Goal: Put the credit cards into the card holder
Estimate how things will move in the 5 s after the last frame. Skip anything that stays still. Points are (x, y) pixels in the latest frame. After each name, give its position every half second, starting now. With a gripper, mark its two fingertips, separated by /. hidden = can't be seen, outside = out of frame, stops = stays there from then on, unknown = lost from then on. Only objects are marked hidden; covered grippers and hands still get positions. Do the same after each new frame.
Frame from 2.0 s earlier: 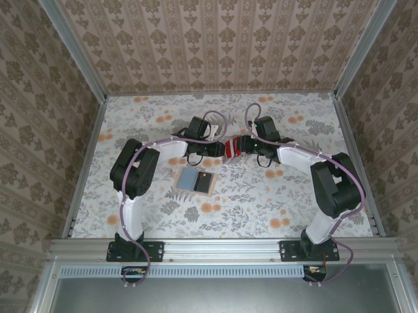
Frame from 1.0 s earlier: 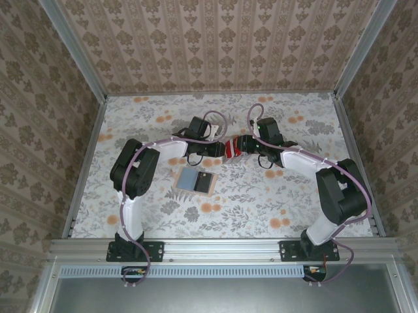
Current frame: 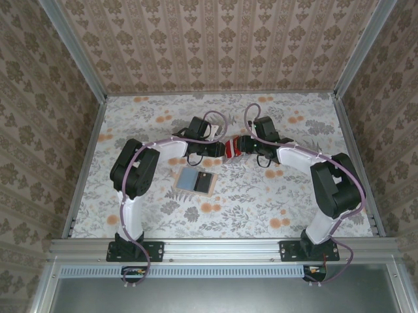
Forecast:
black credit card: (241, 143) (241, 144) (242, 144) (243, 144) (245, 142) (248, 141) (243, 138) (232, 141) (207, 175) (205, 181) (205, 181)
robot's left gripper: (220, 152)/(224, 152) (220, 152)/(224, 152) (220, 152)/(224, 152) (220, 152)/(224, 153) (220, 152)/(224, 153) (220, 152)/(224, 153) (218, 154)/(222, 155) (200, 149)/(205, 149) (175, 172)/(180, 172) (171, 177)/(177, 176) (178, 182)/(183, 182)
robot's right gripper: (238, 144)/(247, 144) (238, 145)/(246, 145) (239, 144)/(246, 144) (240, 143)/(246, 143) (243, 143)/(246, 143) (247, 142)/(249, 142) (250, 139)/(251, 139) (235, 137)/(236, 137) (210, 175)/(211, 176) (207, 181)/(208, 181) (207, 181)/(208, 182)

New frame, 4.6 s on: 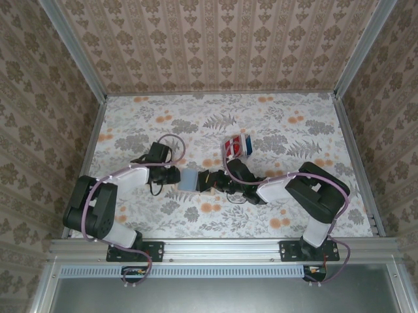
tan card holder with clear sleeves: (196, 181) (199, 181) (201, 180) (202, 180) (204, 180) (206, 181) stops
robot's left gripper: (172, 178)/(177, 178) (178, 182)/(183, 182) (180, 182)/(185, 182) (180, 182)/(186, 182) (181, 182)/(186, 182) (183, 182)/(188, 182) (183, 182)/(188, 182) (183, 182)/(188, 181) (184, 181)/(189, 181) (184, 182)/(189, 182) (175, 180)/(181, 179)
robot's right gripper: (207, 180)/(208, 180) (206, 181)/(207, 182) (206, 178)/(207, 179) (205, 178)/(206, 178) (201, 179)/(205, 180) (208, 177)/(215, 178) (209, 173)/(211, 172) (209, 179)/(211, 179) (203, 179)/(205, 179) (203, 179)/(205, 179) (207, 179)/(209, 178)

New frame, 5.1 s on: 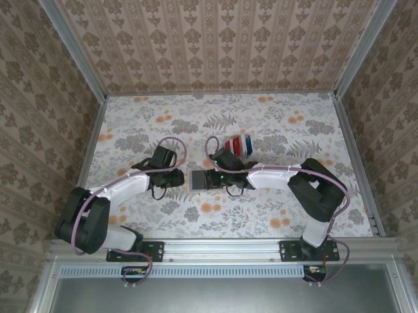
robot's left gripper: (174, 180)/(180, 180) (172, 182)/(181, 181) (173, 181)/(182, 179) (182, 179)/(182, 179) (183, 173)/(183, 172) (188, 173)/(189, 173) stops
robot's right gripper: (207, 179)/(210, 179) (207, 181)/(209, 181) (206, 182)/(209, 182) (206, 183)/(209, 182) (200, 183)/(207, 182) (195, 179)/(203, 179) (196, 178)/(205, 178) (195, 176)/(203, 176) (196, 177)/(203, 177) (197, 177)/(203, 177) (200, 177)/(206, 177)

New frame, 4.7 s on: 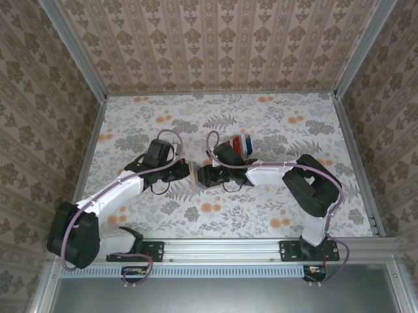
robot's left gripper: (188, 171)/(188, 171) (188, 171)/(188, 171) (188, 171)/(188, 171) (186, 172)/(186, 172) (179, 179)/(180, 179) (173, 169)/(181, 168) (185, 143)/(193, 142) (195, 146)/(202, 145) (196, 149)/(203, 148) stops
robot's right gripper: (198, 177)/(204, 177) (202, 176)/(208, 176) (206, 174)/(210, 175) (212, 175)/(216, 175) (216, 175)/(217, 175) (226, 168)/(232, 168) (247, 140)/(254, 142) (246, 137)/(254, 138) (250, 140)/(255, 141) (249, 142)/(253, 142) (250, 144)/(251, 144)

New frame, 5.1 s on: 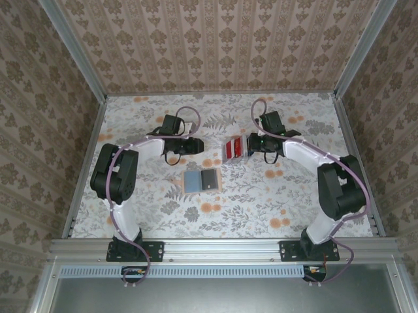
blue credit card: (250, 146) (253, 139) (248, 142) (231, 148) (217, 158) (206, 171) (204, 176) (206, 176) (207, 176) stops
robot's left gripper: (196, 150)/(203, 149) (196, 150)/(203, 149) (192, 152)/(199, 152) (185, 147)/(193, 146) (178, 152)/(186, 152) (169, 175)/(177, 175) (174, 175)/(181, 174) (178, 176)/(184, 175) (182, 175)/(183, 175) stops
robot's right gripper: (251, 144)/(252, 144) (254, 139)/(255, 139) (250, 143)/(251, 143) (229, 149)/(230, 149) (222, 156)/(222, 156) (207, 174)/(207, 174) (206, 174)/(207, 174) (209, 175)/(210, 175) (210, 174)/(211, 174) (209, 174)/(210, 174) (212, 176)/(213, 177)

